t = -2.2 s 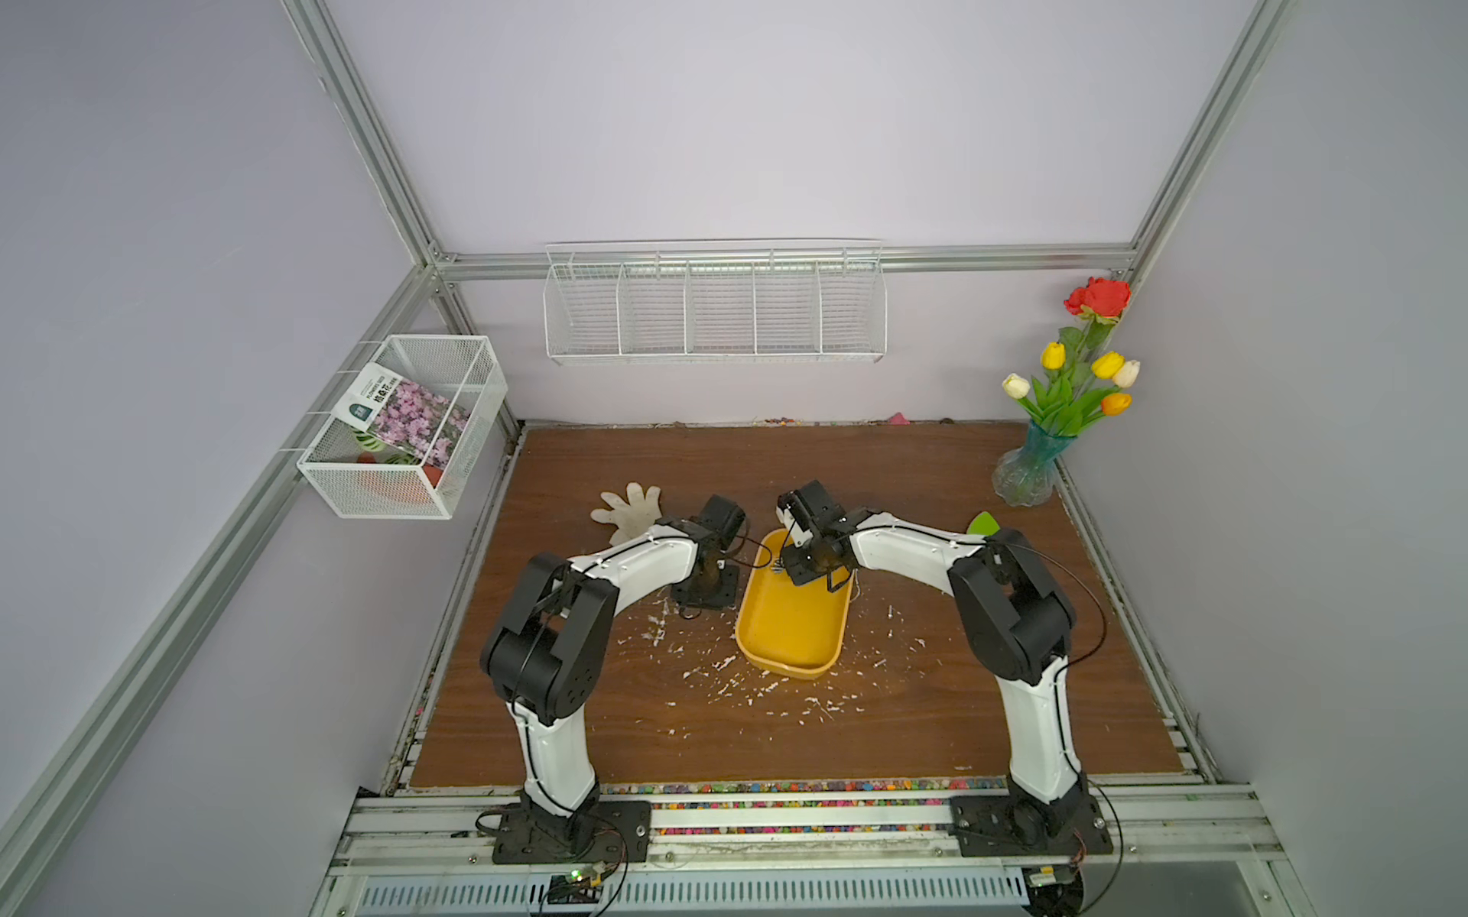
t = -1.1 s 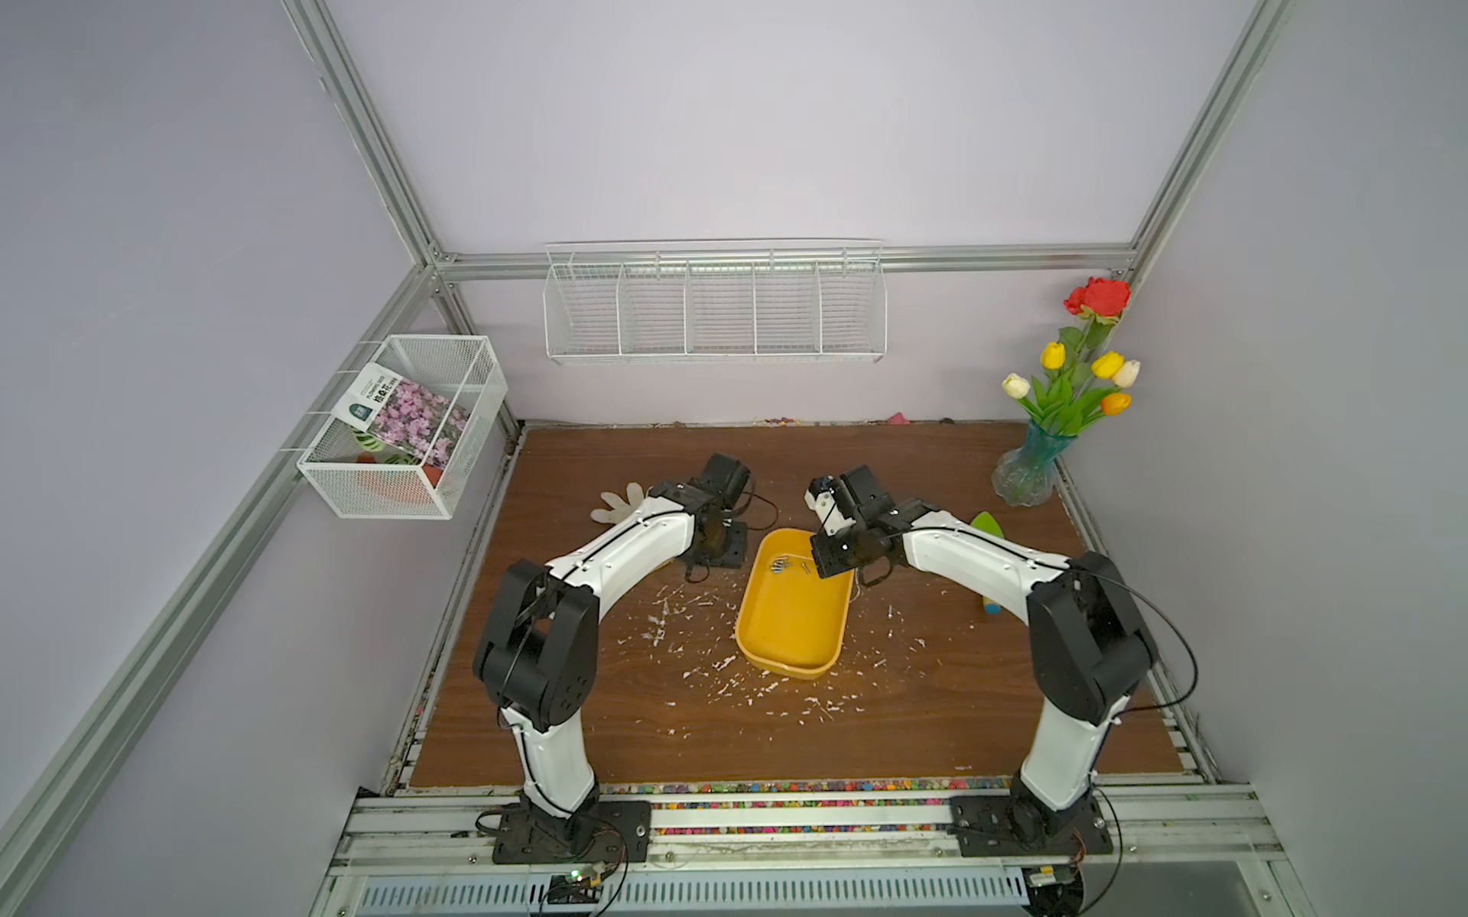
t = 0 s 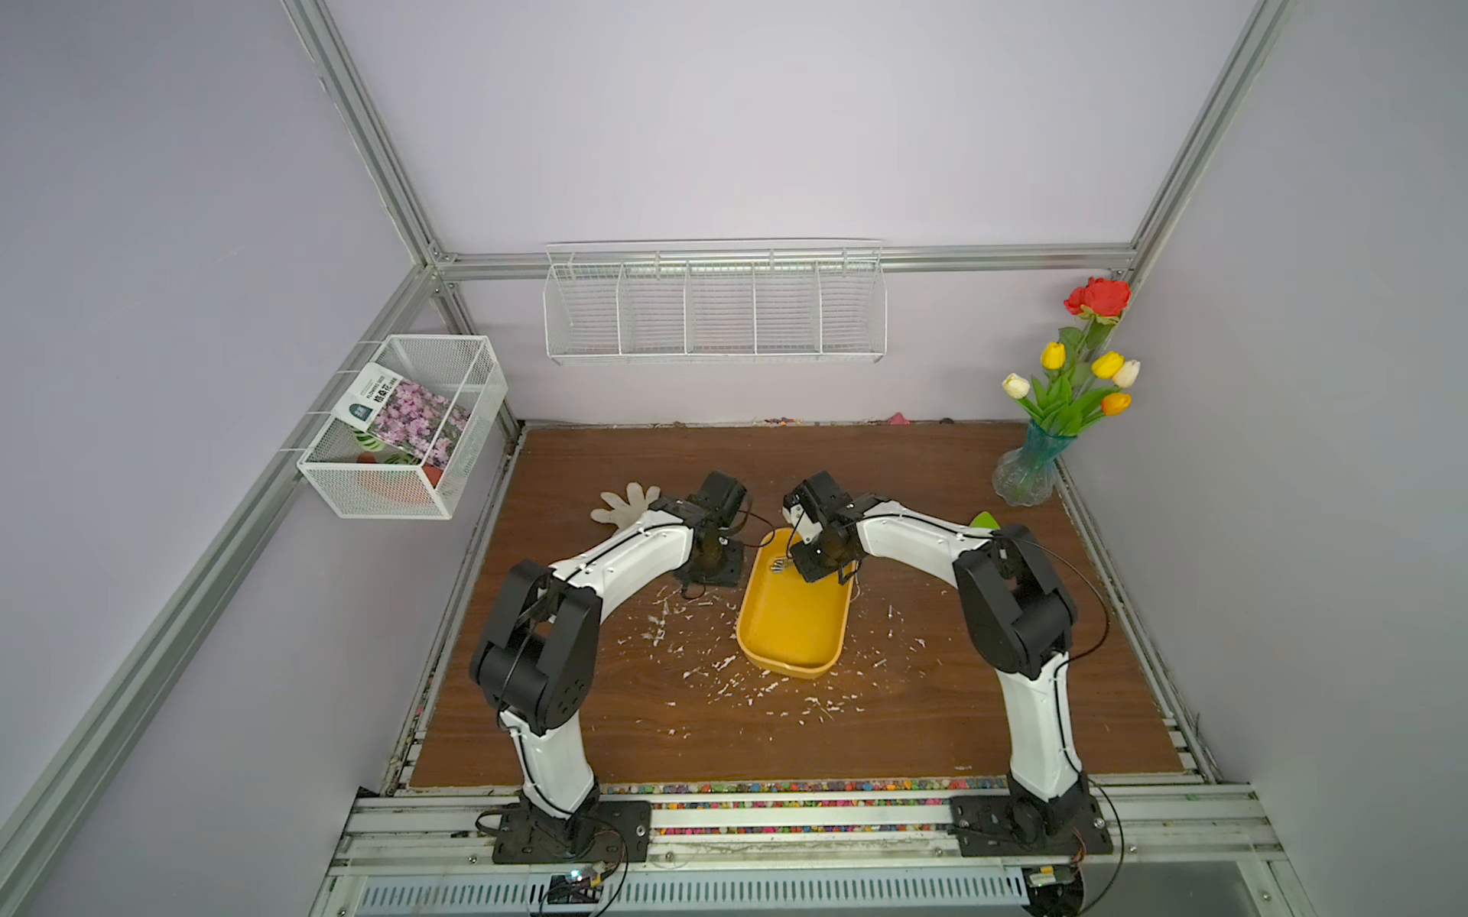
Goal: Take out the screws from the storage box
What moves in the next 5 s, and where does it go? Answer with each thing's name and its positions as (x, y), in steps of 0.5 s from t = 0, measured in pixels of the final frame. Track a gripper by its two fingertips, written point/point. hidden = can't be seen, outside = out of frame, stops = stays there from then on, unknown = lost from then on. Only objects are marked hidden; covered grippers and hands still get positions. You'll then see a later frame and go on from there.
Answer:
left gripper: (711, 573)/(720, 573) (711, 575)/(720, 575) (720, 541)/(729, 541) (773, 562)/(782, 564) (782, 569)/(791, 573) (780, 569)/(789, 573) (784, 566)/(791, 569) stops
right gripper: (805, 569)/(812, 564) (805, 566)/(810, 564) (817, 555)/(821, 552) (895, 596)/(899, 594) (895, 630)/(899, 628) (890, 635)/(895, 633) (888, 637)/(892, 635) (888, 637)/(892, 635) (888, 637)/(892, 635) (885, 627)/(894, 625) (881, 598)/(890, 596)

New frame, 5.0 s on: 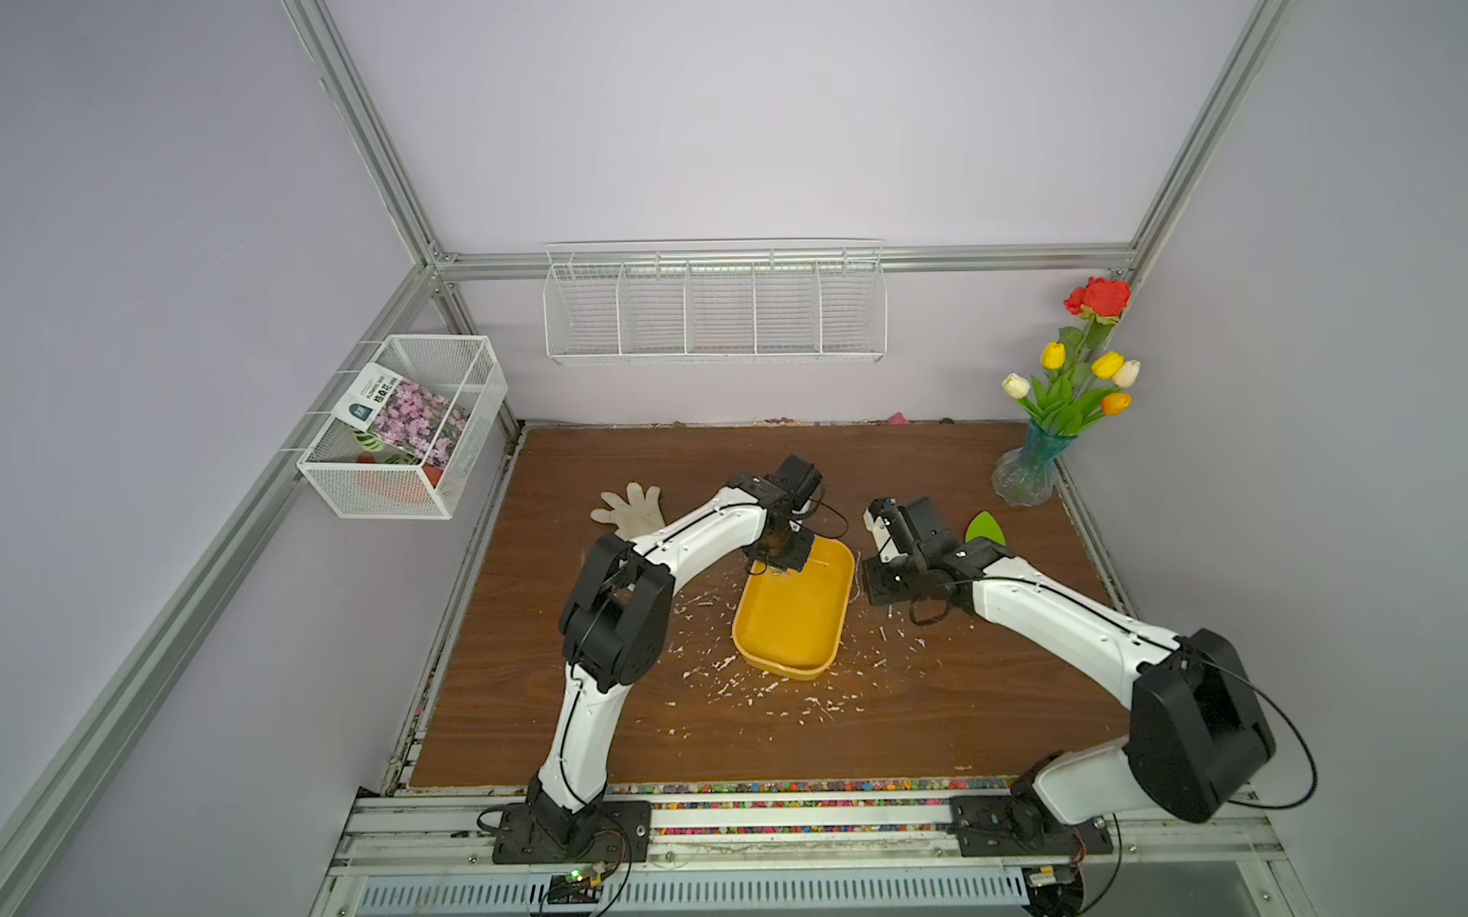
left gripper: (784, 557)/(789, 559) (725, 544)/(730, 544) (702, 578)/(707, 578) (704, 578)/(709, 578) (704, 580)/(709, 580) (704, 580)/(709, 580) (704, 580)/(709, 580) (704, 580)/(709, 580) (705, 568)/(714, 569) (734, 546)/(743, 548) (749, 558)/(758, 560)
right gripper: (881, 596)/(890, 594) (835, 573)/(845, 568) (804, 571)/(813, 566) (798, 571)/(807, 566) (793, 571)/(803, 566) (791, 569)/(798, 566) (793, 569)/(797, 567) (798, 571)/(803, 569) (833, 576)/(837, 573) (884, 616)/(888, 614) (881, 634)/(886, 632)

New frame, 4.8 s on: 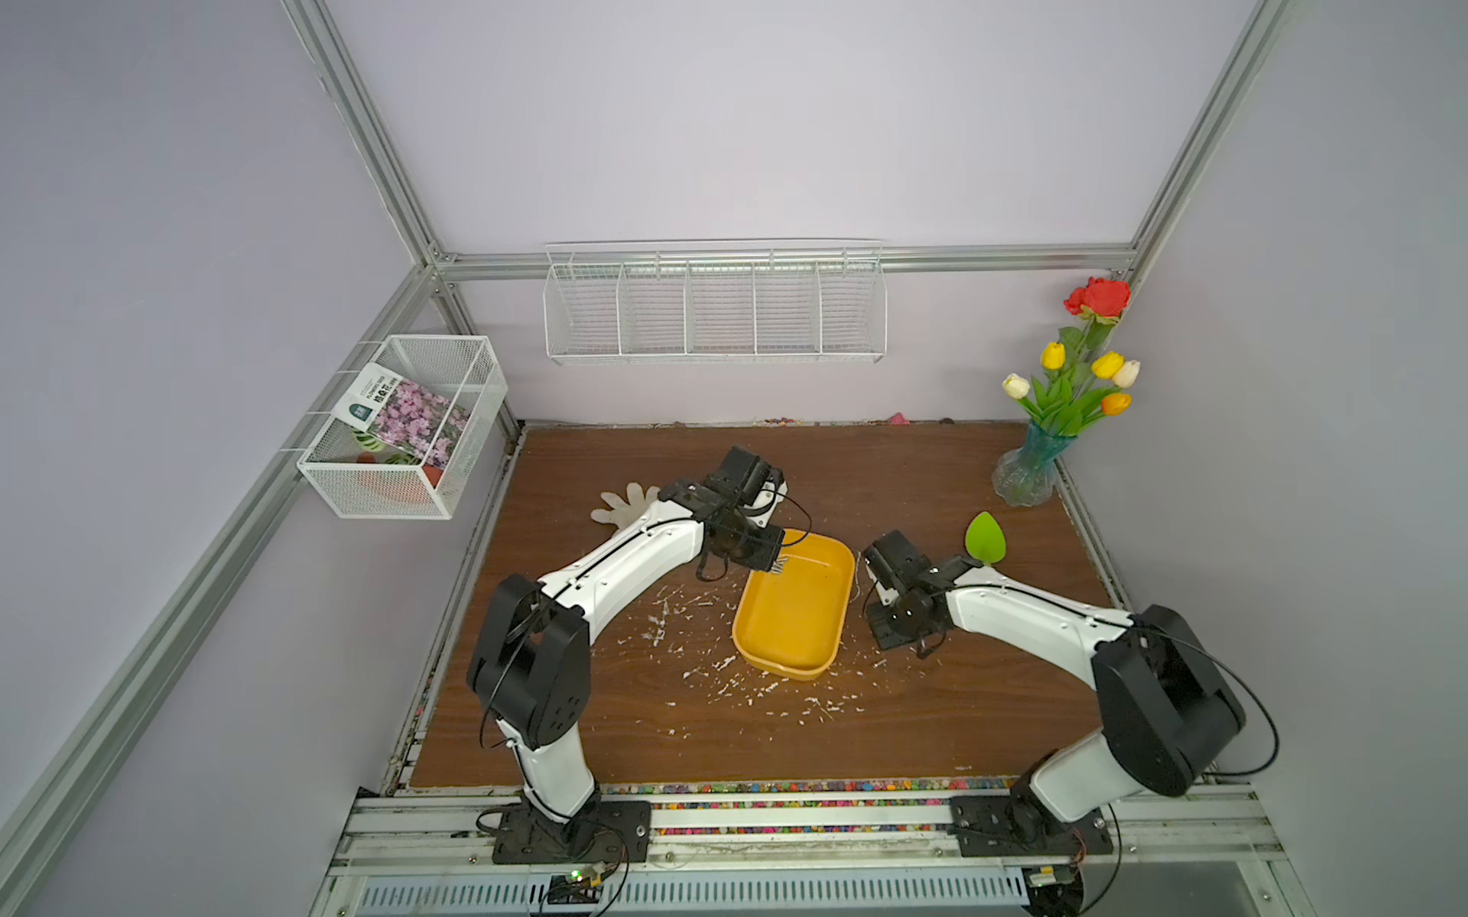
left gripper: (750, 557)/(759, 559) (747, 559)/(756, 561) (737, 552)/(746, 554) (718, 549)/(727, 549) (711, 561)/(720, 561) stops
right gripper: (885, 635)/(890, 633) (876, 632)/(881, 630) (870, 618)/(879, 615) (815, 571)/(824, 567) (790, 577)/(799, 573) (780, 579)/(789, 575) (780, 579)/(789, 574) (780, 578)/(789, 573) (783, 581)/(792, 576) stops

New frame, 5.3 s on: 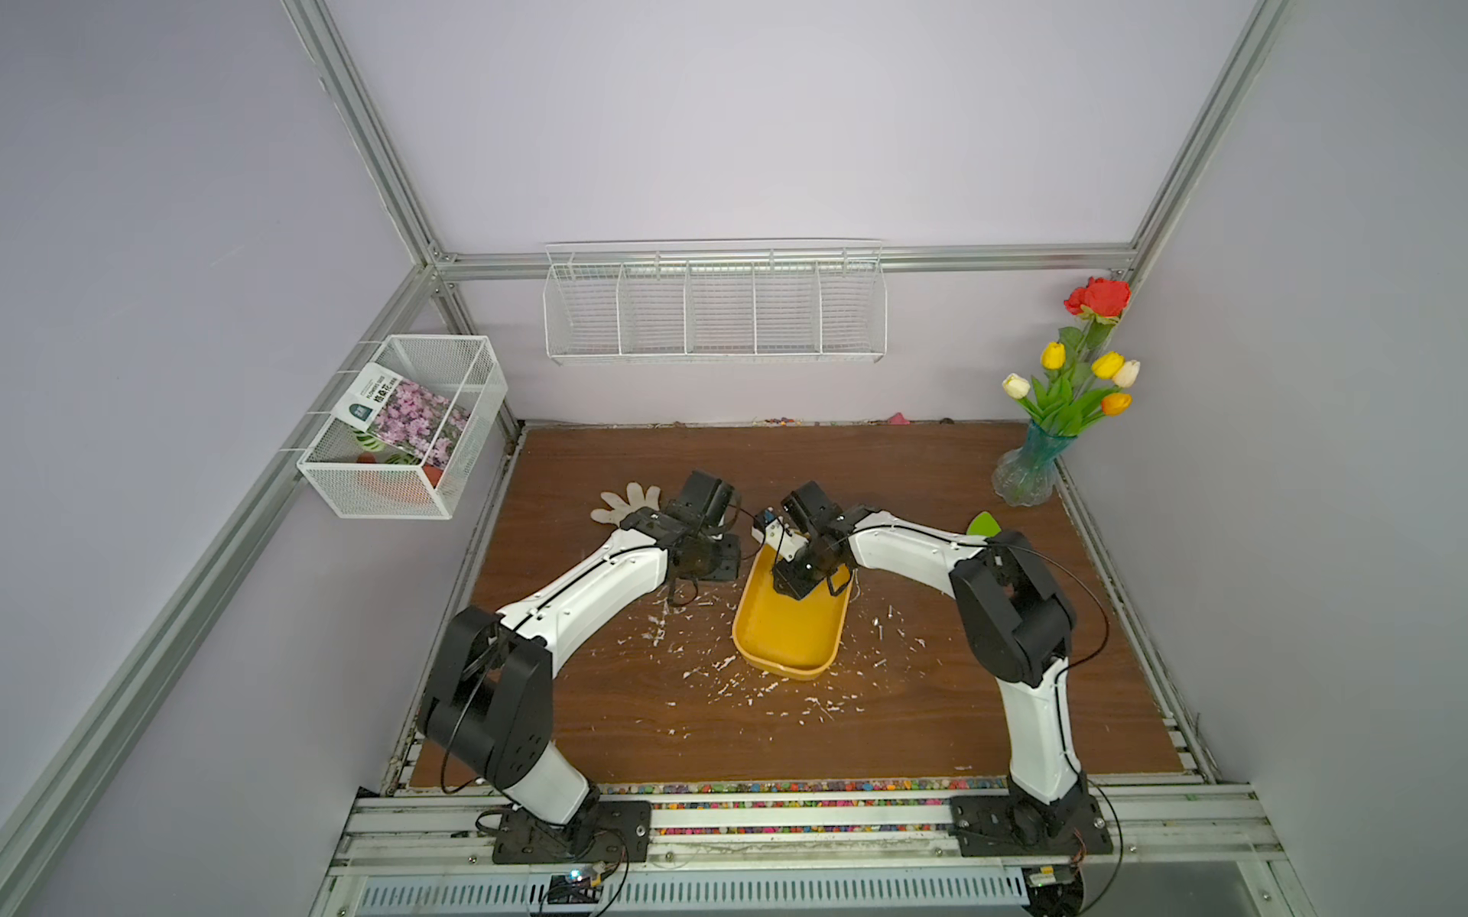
left gripper: (709, 569)/(718, 569) (709, 569)/(718, 569) (709, 569)/(718, 569) (713, 565)/(722, 565) (732, 560)/(741, 562) (766, 563)/(775, 566) (779, 578)/(788, 582) stops
right gripper: (787, 582)/(796, 578) (782, 582)/(789, 578) (780, 582)/(785, 580) (794, 580)/(798, 578) (840, 572)/(845, 570) (880, 619)/(884, 617) (882, 631)/(887, 629) (879, 631)/(886, 629) (881, 621)/(890, 619) (881, 610)/(890, 608) (881, 605)/(890, 603)

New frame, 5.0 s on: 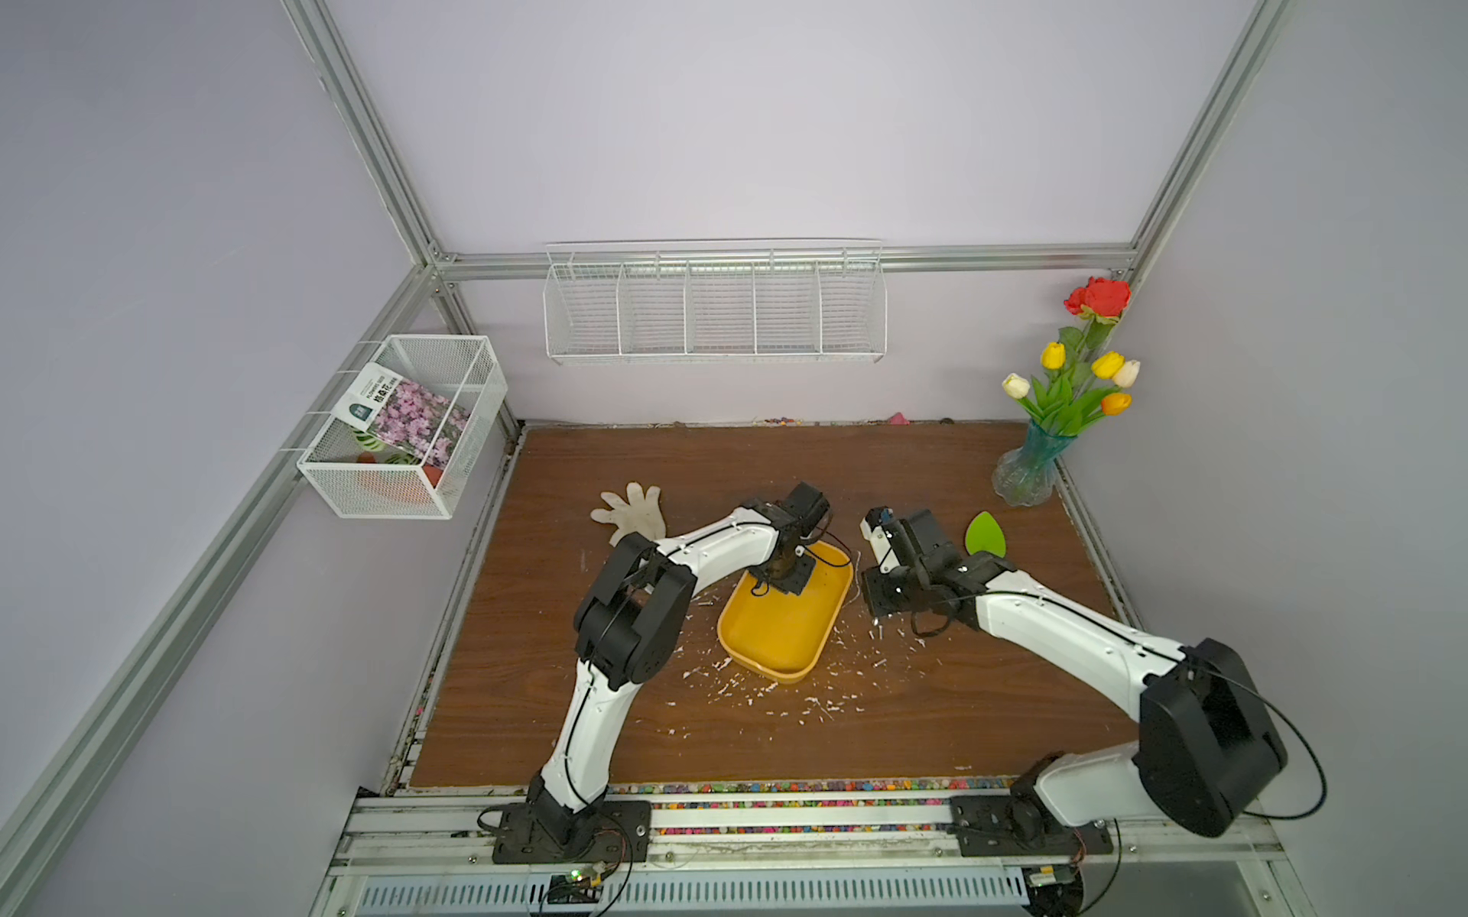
left gripper: (784, 573)/(789, 575) (758, 550)/(762, 552) (712, 568)/(717, 568) (704, 572)/(709, 572) (707, 571)/(711, 571) (707, 571)/(711, 571) (703, 571)/(707, 571) (689, 573)/(694, 573) (693, 570)/(700, 570) (716, 555)/(723, 555) (750, 539)/(757, 539)
right gripper: (881, 605)/(890, 603) (843, 584)/(850, 580) (800, 586)/(807, 581) (789, 586)/(796, 581) (786, 584)/(793, 580) (781, 583)/(788, 578) (777, 584)/(784, 580) (773, 582)/(780, 578) (778, 578)/(783, 575) (813, 569)/(818, 566) (853, 575)/(858, 573)

